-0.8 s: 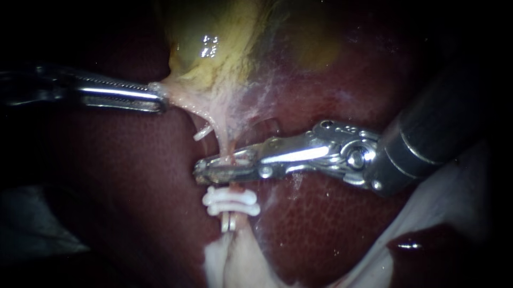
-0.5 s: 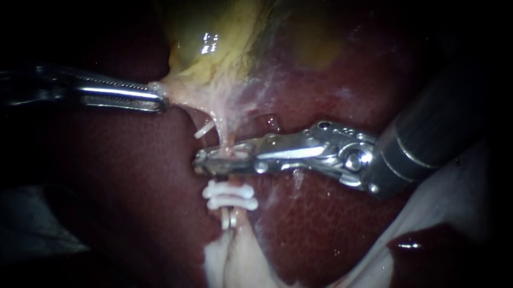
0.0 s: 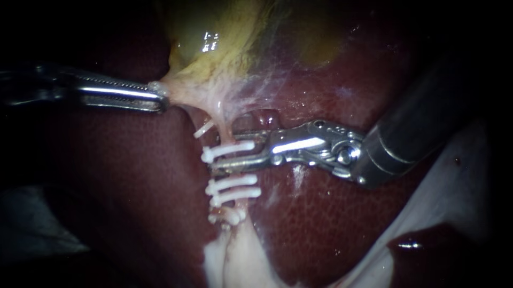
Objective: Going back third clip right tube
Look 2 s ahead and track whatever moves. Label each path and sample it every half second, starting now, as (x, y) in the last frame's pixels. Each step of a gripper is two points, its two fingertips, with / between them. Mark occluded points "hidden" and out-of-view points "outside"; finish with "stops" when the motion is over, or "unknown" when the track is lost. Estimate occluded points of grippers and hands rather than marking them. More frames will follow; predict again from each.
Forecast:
white surgical clip: (228, 150) (227, 150) (226, 150) (234, 152) (244, 155)
white surgical clip: (231, 183) (230, 184) (229, 184) (235, 186) (244, 190)
white surgical clip: (236, 195) (235, 196) (234, 196) (239, 199) (246, 202)
left gripper: (166, 90)/(164, 105) (165, 90)/(163, 105) (163, 90)/(162, 105) (177, 95)/(175, 109) (196, 102)/(193, 115)
right gripper: (211, 138)/(213, 170) (251, 138)/(253, 179) (291, 138)/(293, 187) (309, 138)/(311, 190) (312, 138)/(314, 190)

